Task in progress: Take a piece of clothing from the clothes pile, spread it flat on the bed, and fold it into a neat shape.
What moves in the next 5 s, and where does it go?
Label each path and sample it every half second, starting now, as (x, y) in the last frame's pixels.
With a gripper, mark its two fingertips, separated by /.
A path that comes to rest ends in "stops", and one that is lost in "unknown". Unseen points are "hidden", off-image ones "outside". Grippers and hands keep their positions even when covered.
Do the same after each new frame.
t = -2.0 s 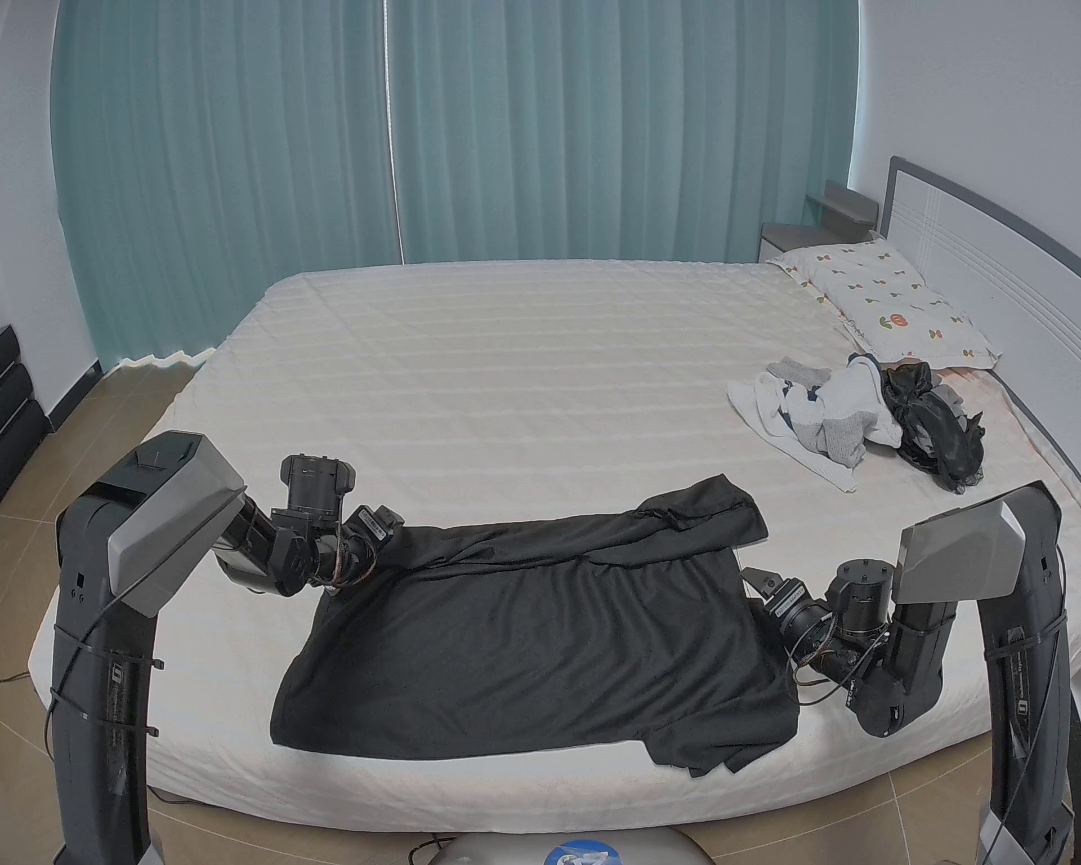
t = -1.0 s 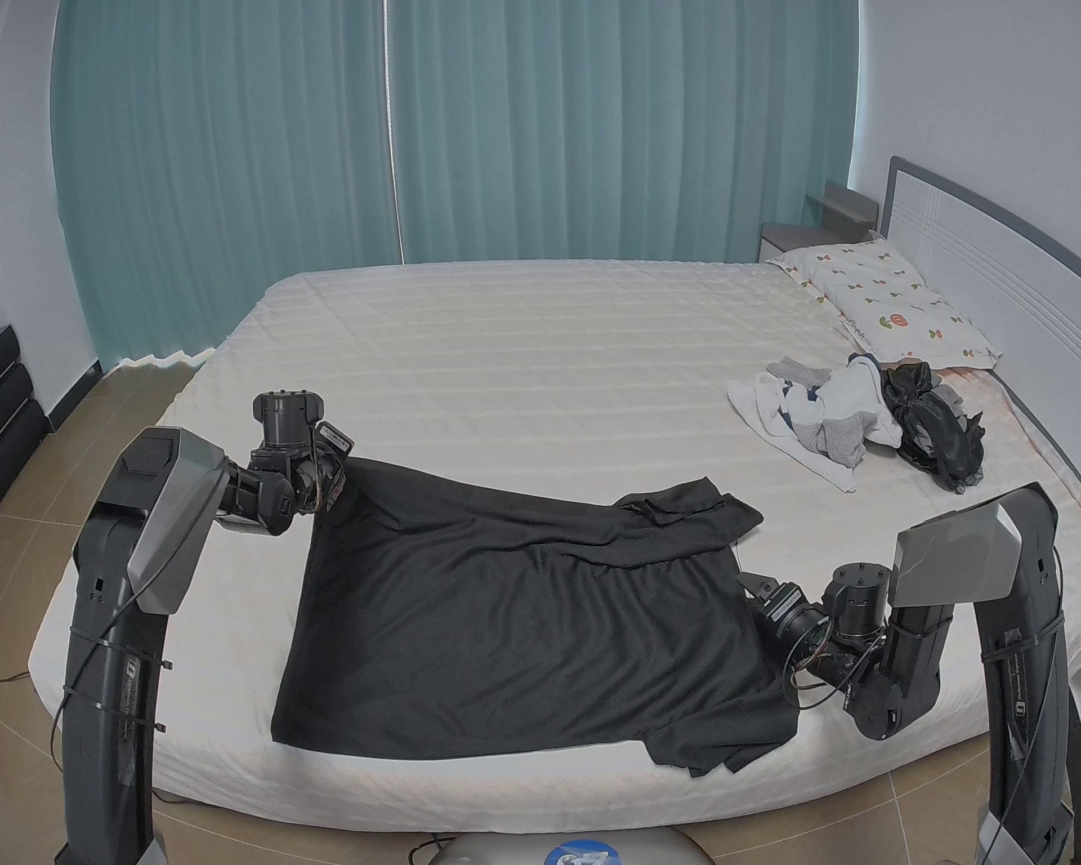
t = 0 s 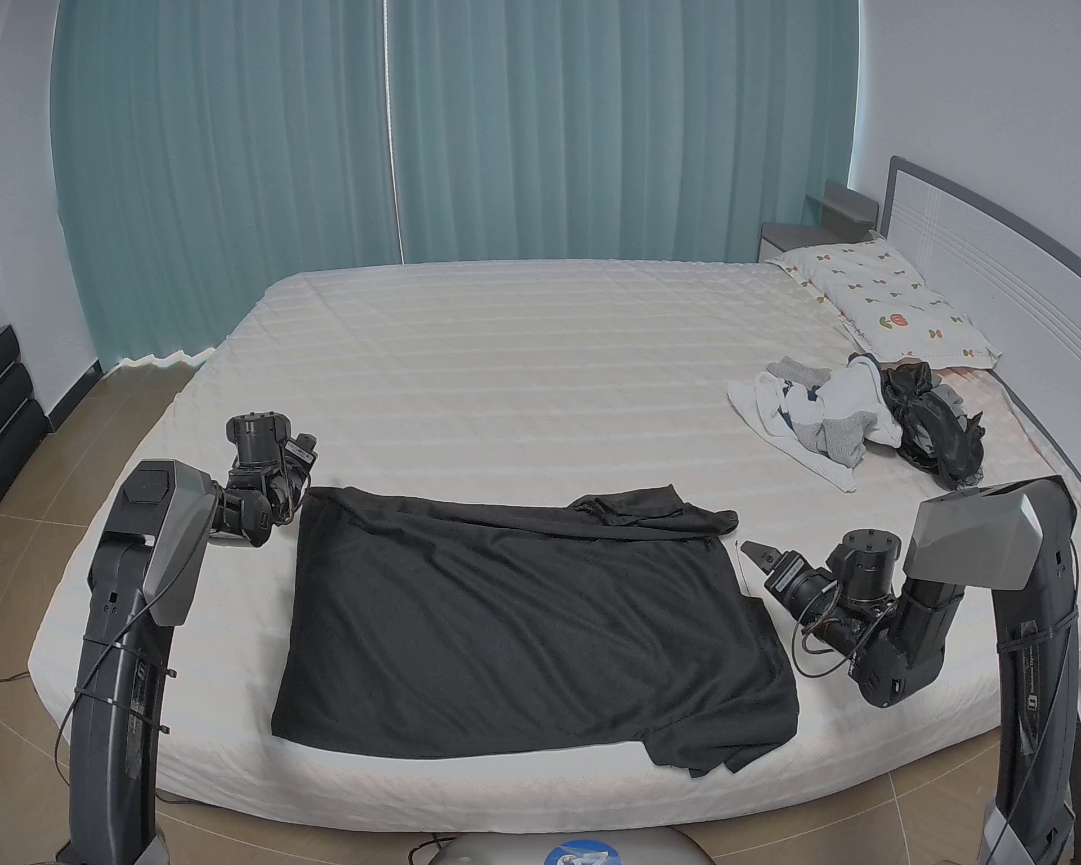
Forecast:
black T-shirt: (525, 627) (525, 627) (525, 626) (525, 625) (525, 625) (525, 625) (527, 622) (551, 608) (559, 608) (559, 608) (558, 594)
robot's left gripper: (288, 491)/(314, 442) (291, 511)/(319, 459) (293, 522)/(320, 467) (293, 521)/(321, 466) (295, 522)/(323, 467) (296, 524)/(325, 469) (297, 524)/(325, 469) (297, 524)/(325, 470) (303, 528)/(332, 473) (301, 523)/(331, 468) (304, 568)/(338, 507)
robot's right gripper: (748, 540)/(785, 581) (700, 491)/(749, 521) (683, 495)/(728, 527) (731, 436)/(734, 438) (747, 458)/(760, 468) (694, 504)/(747, 525) (714, 495)/(719, 498) (755, 449)/(758, 450) (741, 450)/(786, 475) (755, 477)/(805, 506) (766, 551)/(815, 589)

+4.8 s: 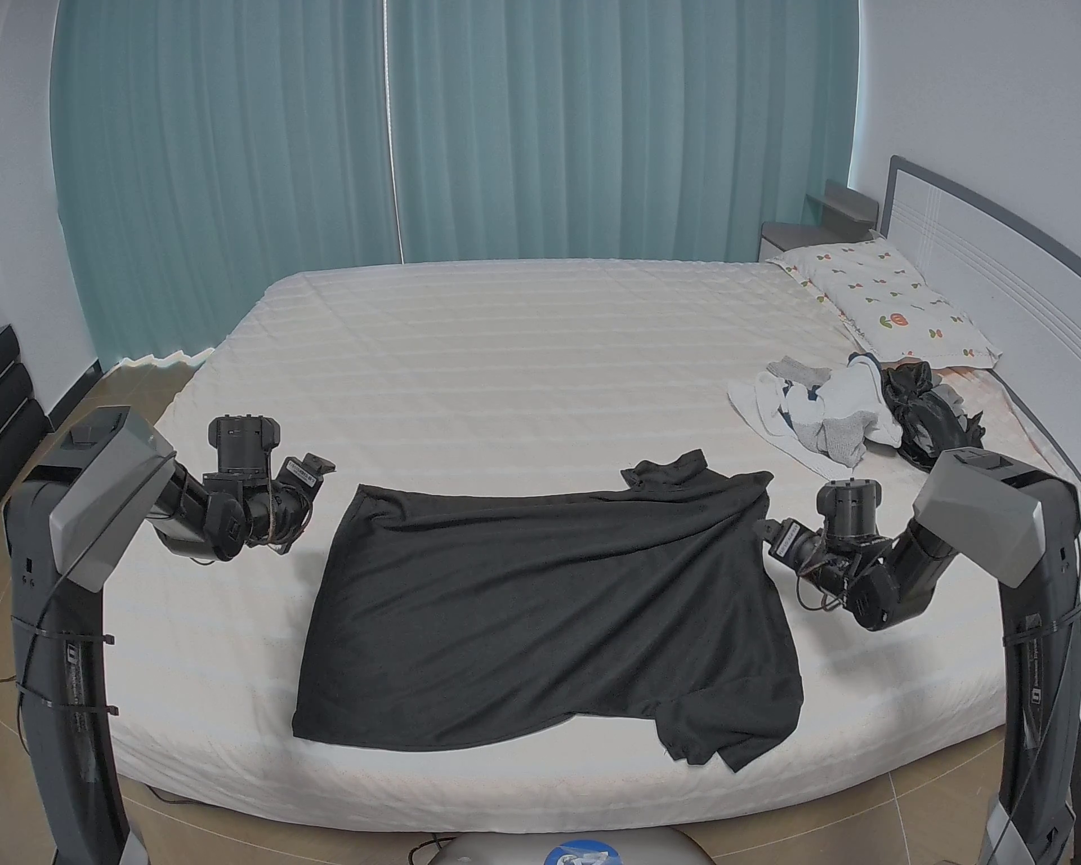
black T-shirt: (559, 608) (556, 573) (554, 561) (554, 561) (554, 561) (554, 559) (554, 556) stops
robot's left gripper: (304, 528)/(334, 469) (303, 640)/(342, 579) (304, 682)/(356, 632) (308, 686)/(368, 648) (324, 667)/(362, 643) (328, 618)/(331, 615) (327, 608)/(329, 605) (316, 590)/(318, 586) stops
robot's right gripper: (763, 521)/(813, 554) (771, 573)/(811, 617) (767, 608)/(805, 653) (769, 603)/(806, 647) (767, 612)/(805, 656) (753, 612)/(793, 656) (766, 590)/(769, 593) (761, 549)/(766, 554) (766, 559)/(806, 599) (741, 595)/(786, 627) (734, 615)/(756, 628)

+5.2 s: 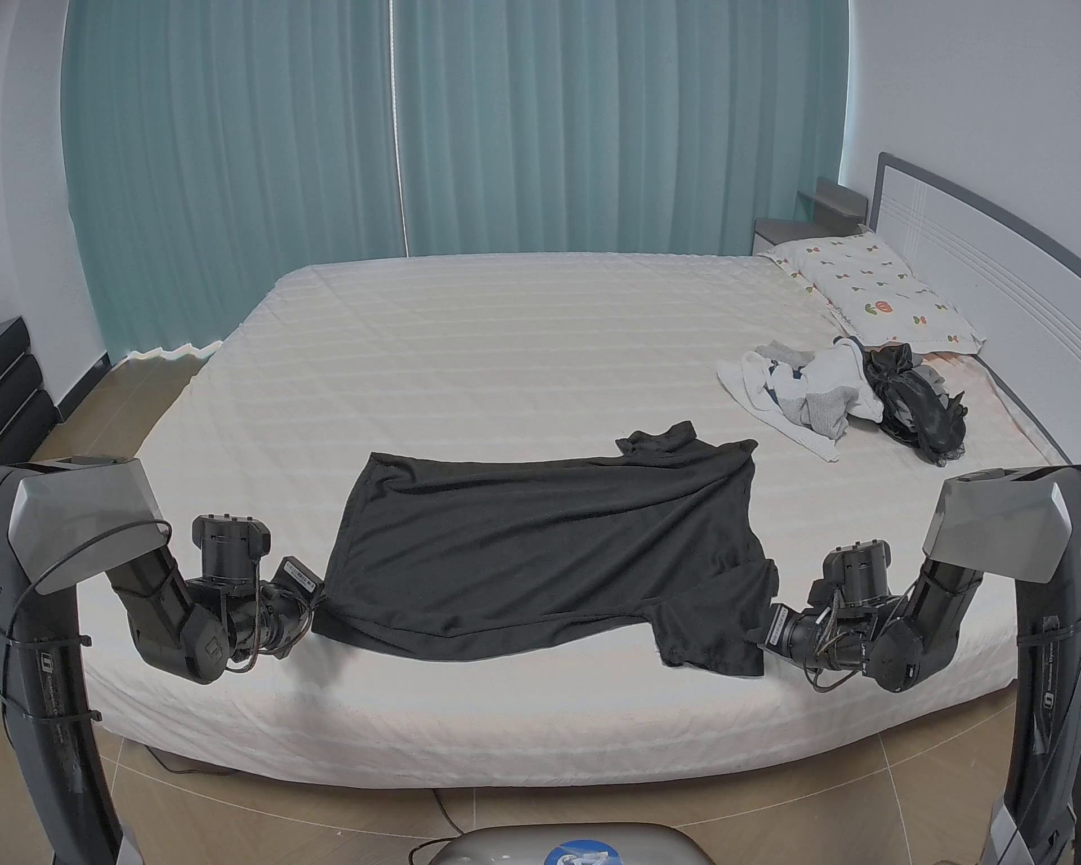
black T-shirt: (554, 549) (564, 567) (569, 585) (566, 587) (566, 588) (576, 590) (606, 595) (581, 596) (547, 601) (513, 605) (513, 605)
robot's left gripper: (320, 597)/(322, 594) (313, 628)/(316, 625) (310, 687)/(313, 685) (297, 706)/(339, 680) (276, 666)/(326, 623) (276, 645)/(321, 596) (294, 649)/(337, 598) (316, 642)/(359, 588) (310, 634)/(351, 580) (301, 634)/(340, 580) (299, 635)/(338, 581)
robot's right gripper: (750, 631)/(752, 632) (794, 672)/(796, 673) (814, 713)/(817, 714) (790, 697)/(835, 710) (790, 575)/(823, 625) (795, 541)/(814, 599) (805, 547)/(824, 605) (802, 545)/(823, 603) (780, 564)/(819, 605) (713, 576)/(760, 609) (724, 588)/(747, 605)

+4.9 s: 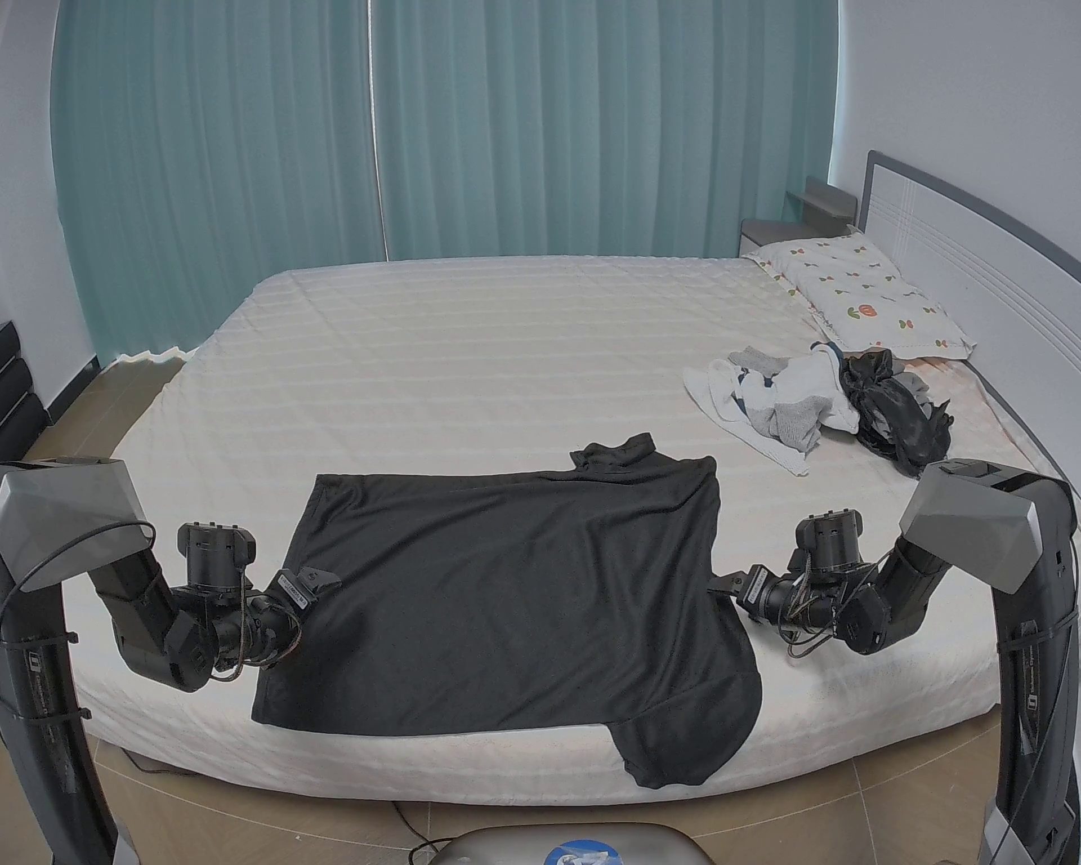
robot's left gripper: (299, 635)/(338, 581) (298, 635)/(337, 581) (292, 633)/(330, 579) (290, 640)/(329, 587) (256, 664)/(304, 622) (258, 662)/(312, 628) (283, 655)/(296, 648) (264, 657)/(267, 655) (249, 665)/(252, 663) stops
robot's right gripper: (714, 581)/(752, 610) (738, 597)/(740, 599) (772, 604)/(775, 606) (785, 602)/(793, 608) (766, 581)/(806, 623) (769, 587)/(808, 628) (771, 588)/(807, 631) (771, 589)/(807, 633) (753, 593)/(792, 635) (740, 638)/(759, 647) (767, 666)/(770, 667)

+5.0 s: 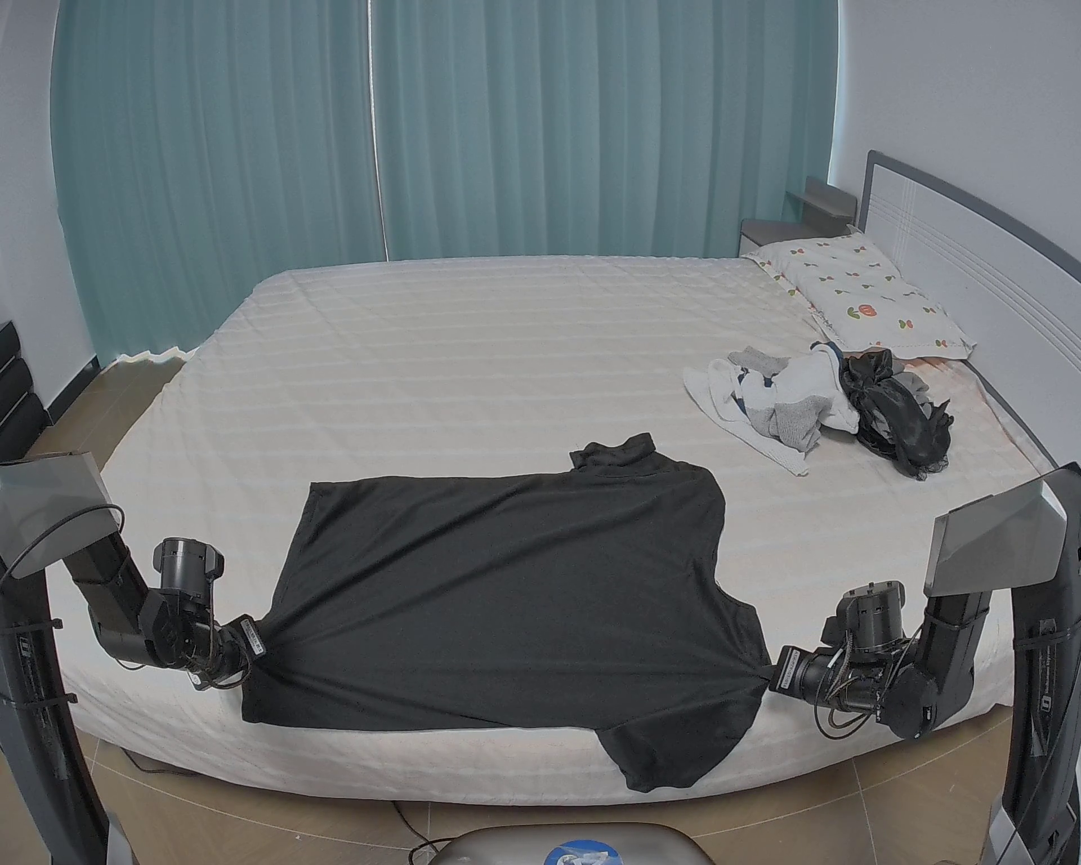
black T-shirt: (510, 605) (512, 607) (510, 608) (537, 610) (555, 630) (566, 653) (564, 663) (563, 674) stops
robot's left gripper: (248, 659)/(251, 657) (235, 672)/(279, 647) (225, 646)/(266, 598) (211, 627)/(246, 574) (217, 623)/(243, 561) (223, 619)/(246, 555) (228, 622)/(253, 559) (238, 630)/(266, 568) stops
robot's right gripper: (767, 666)/(770, 667) (749, 644)/(794, 666) (765, 599)/(805, 637) (762, 563)/(803, 604) (727, 534)/(773, 574) (695, 506)/(743, 547) (692, 457)/(742, 494) (688, 463)/(736, 498) (676, 480)/(722, 514) (710, 481)/(712, 482) (703, 460)/(730, 481)

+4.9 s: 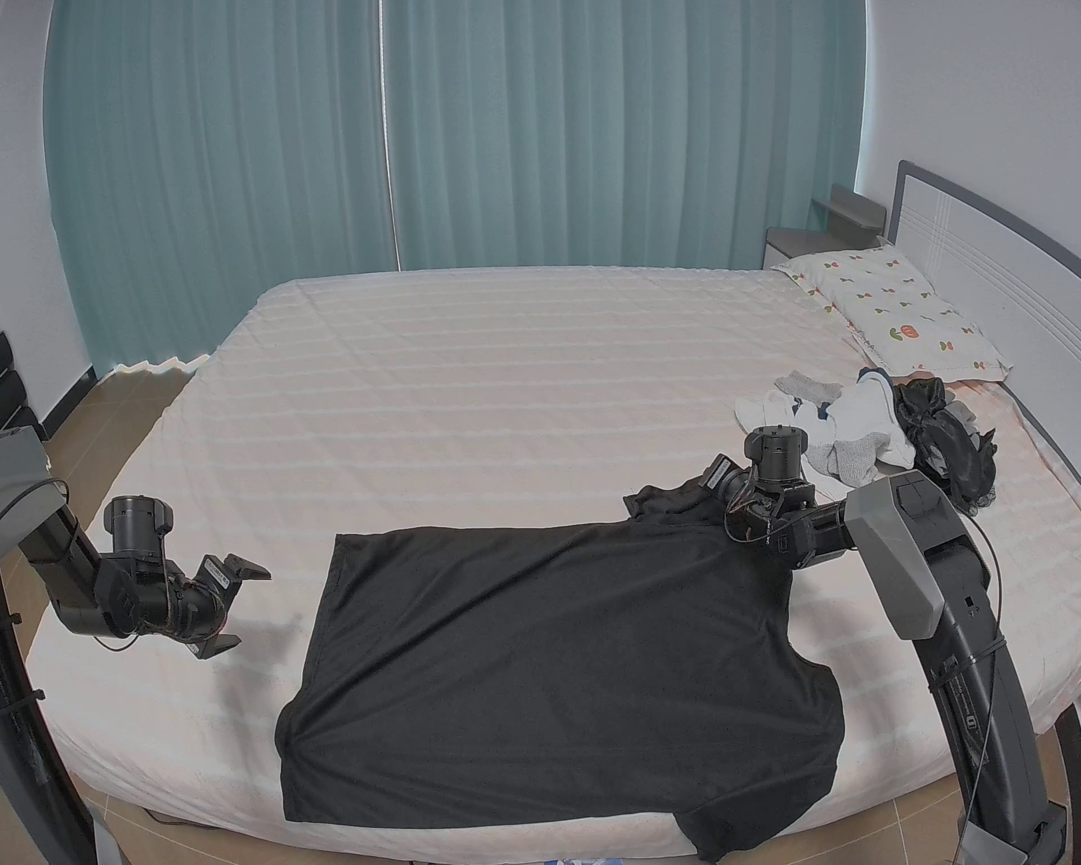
robot's left gripper: (239, 637)/(269, 575) (260, 572)/(295, 512) (309, 521)/(350, 474) (337, 547)/(381, 508) (358, 538)/(364, 533) (349, 536)/(352, 533) (348, 526)/(351, 523) (334, 493)/(337, 490) (340, 512)/(344, 509) (320, 535)/(361, 494) (300, 558)/(342, 508)
robot's right gripper: (711, 467)/(721, 475) (700, 450)/(746, 483) (725, 483)/(773, 510) (743, 481)/(790, 509) (738, 489)/(785, 515) (730, 496)/(776, 521) (757, 496)/(760, 498) (772, 468)/(775, 470) (765, 483)/(769, 485) (747, 474)/(793, 501) (773, 516)/(820, 551)

